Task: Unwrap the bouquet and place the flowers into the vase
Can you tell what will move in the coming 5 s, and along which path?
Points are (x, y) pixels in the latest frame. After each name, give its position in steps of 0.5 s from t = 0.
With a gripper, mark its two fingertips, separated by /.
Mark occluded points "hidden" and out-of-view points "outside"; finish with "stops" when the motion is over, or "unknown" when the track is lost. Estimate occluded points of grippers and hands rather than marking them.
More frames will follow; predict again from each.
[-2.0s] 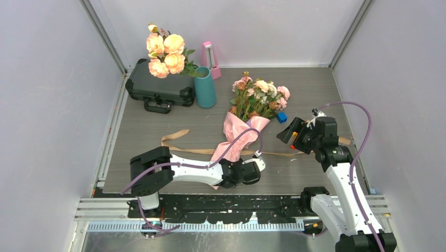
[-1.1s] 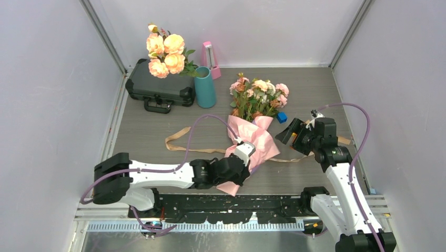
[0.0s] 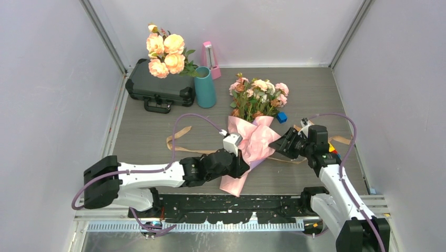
pink and purple wrapping paper: (249, 151) (248, 151) (243, 152) (234, 157) stops
robot's left gripper: (248, 165)/(249, 165) (237, 161)/(247, 165) (219, 139)/(238, 146) (204, 145)/(224, 151) (190, 146)/(211, 152) (197, 144)/(208, 147) (205, 145)/(206, 145) (199, 148)/(200, 148) stops
robot's right gripper: (270, 145)/(276, 149) (271, 136)/(271, 136) (257, 129)/(257, 129) (226, 130)/(227, 130) (215, 130)/(215, 130) (218, 133)/(218, 133) (220, 135)/(225, 135) (233, 134)/(245, 133) (230, 144)/(243, 144) (222, 146)/(235, 146) (216, 145)/(230, 144)

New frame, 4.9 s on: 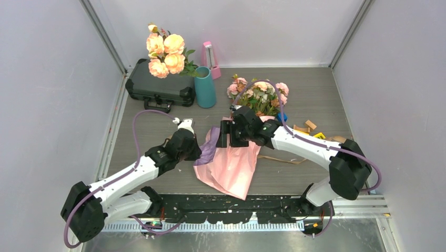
pink and purple wrapping paper: (231, 157) (231, 157) (233, 156) (237, 155) (240, 157) (243, 159) (245, 162) (247, 165) (246, 155) (245, 142) (247, 143)
bunch of pink flowers: (254, 112) (254, 112) (254, 112) (254, 112) (254, 112) (254, 112) (254, 112) (254, 112) (255, 108) (255, 100) (255, 100)
rust-orange rose stem: (257, 117) (257, 117) (257, 117) (257, 117) (257, 117) (257, 117) (257, 117) (257, 117) (259, 113) (259, 107) (259, 107)
robot's left gripper: (200, 151)/(200, 151) (200, 151)/(200, 151) (190, 155)/(190, 155) (185, 157)/(185, 157) (177, 151)/(189, 146) (188, 138)/(203, 135) (224, 149)/(235, 149) (215, 151)/(224, 150) (222, 143)/(228, 142) (223, 130)/(228, 129) (211, 129)/(224, 130)
robot's right gripper: (217, 146)/(231, 145) (220, 143)/(228, 142) (248, 135)/(249, 135) (286, 142)/(286, 142) (289, 146)/(305, 154) (286, 126)/(302, 132) (254, 147)/(265, 150) (261, 152)/(272, 157) (259, 139)/(268, 145) (256, 126)/(265, 132) (259, 124)/(272, 130)

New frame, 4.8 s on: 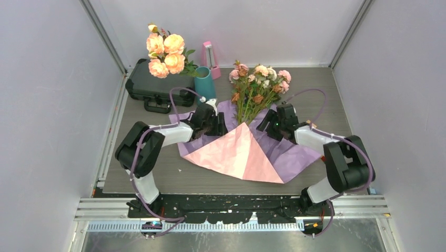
pink and purple wrapping paper: (246, 143) (248, 144) (248, 145) (246, 145) (245, 145) (244, 145) (242, 148) (241, 154) (239, 159) stops
robot's left gripper: (218, 130)/(227, 131) (201, 131)/(218, 132) (176, 147)/(194, 143) (173, 157)/(190, 149) (175, 153)/(184, 147) (180, 150)/(181, 149) (181, 145)/(181, 144) (178, 143)/(181, 141) (164, 143)/(177, 136) (182, 148)/(196, 144) (186, 148)/(201, 144)
robot's right gripper: (258, 128)/(269, 134) (255, 130)/(268, 135) (250, 138)/(262, 142) (248, 136)/(258, 139) (245, 136)/(254, 138) (231, 154)/(239, 153) (223, 179)/(232, 175) (219, 205)/(229, 198) (212, 208)/(223, 199) (223, 167)/(240, 162) (265, 139)/(282, 146)

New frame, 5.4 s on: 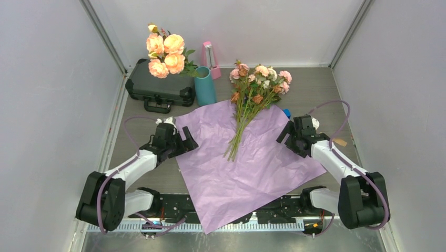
robot's left gripper: (181, 151)/(197, 145) (182, 135)/(199, 132) (210, 151)/(224, 153) (224, 152)/(230, 154) (229, 153)/(230, 153) (231, 147)/(232, 147) (235, 142)/(235, 142) (232, 139)/(233, 140) (225, 148)/(225, 148) stops
robot's right gripper: (279, 141)/(295, 151) (280, 135)/(296, 145) (277, 135)/(292, 145) (276, 138)/(290, 147) (276, 138)/(290, 148) (275, 138)/(289, 148) (275, 138)/(289, 147) (270, 130)/(282, 140) (259, 125)/(266, 131) (252, 113)/(257, 117) (253, 114)/(254, 115)

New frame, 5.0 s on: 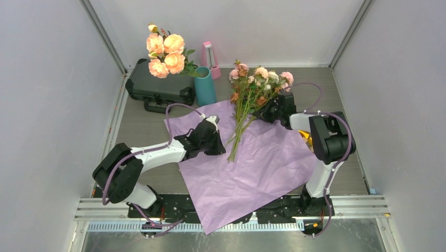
rust-orange rose stem: (261, 107) (267, 107) (277, 108) (265, 119) (239, 134) (230, 140) (229, 140) (228, 140) (226, 142) (219, 130) (196, 101)
robot's left gripper: (223, 150)/(224, 150) (221, 152)/(222, 152) (213, 152)/(226, 152) (217, 138)/(231, 139) (231, 135)/(241, 137) (221, 135)/(231, 137) (225, 138)/(231, 138) (227, 137)/(231, 137) (228, 137)/(229, 137) (224, 132)/(225, 132) (199, 103)/(200, 103)
robot's right gripper: (254, 114)/(255, 115) (264, 113)/(265, 113) (278, 111)/(279, 111) (261, 122)/(261, 122) (231, 145)/(232, 145) (226, 147)/(226, 146) (225, 148)/(225, 147) (224, 149)/(224, 148) (224, 149)/(225, 147) (226, 149)/(236, 140) (240, 147)/(255, 140)

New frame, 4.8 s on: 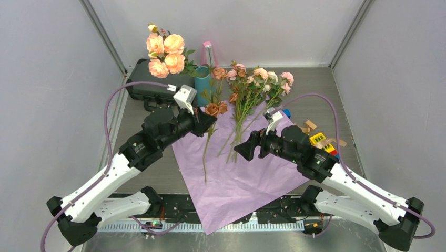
rust-orange rose stem: (213, 116) (178, 78) (167, 48) (172, 33) (181, 35) (191, 43) (196, 51) (200, 59) (201, 59) (204, 56) (208, 55)
peach rose spray: (171, 56) (171, 56) (171, 56) (171, 56) (171, 56) (171, 56) (167, 61) (160, 69) (163, 87) (165, 77) (174, 54)
robot's left gripper: (215, 116)/(216, 116) (181, 81)/(182, 81) (173, 55)/(174, 55) (178, 28)/(179, 28) (186, 32)/(187, 32) (197, 50)/(198, 50) (201, 60)/(202, 61) (201, 68)/(202, 68) (202, 68)/(203, 68) (205, 65)/(206, 65) (207, 63)/(208, 63)
robot's right gripper: (235, 148)/(249, 140) (245, 144)/(262, 138) (247, 144)/(264, 138) (247, 144)/(264, 137) (247, 144)/(263, 137) (249, 145)/(264, 136) (251, 146)/(265, 138) stops

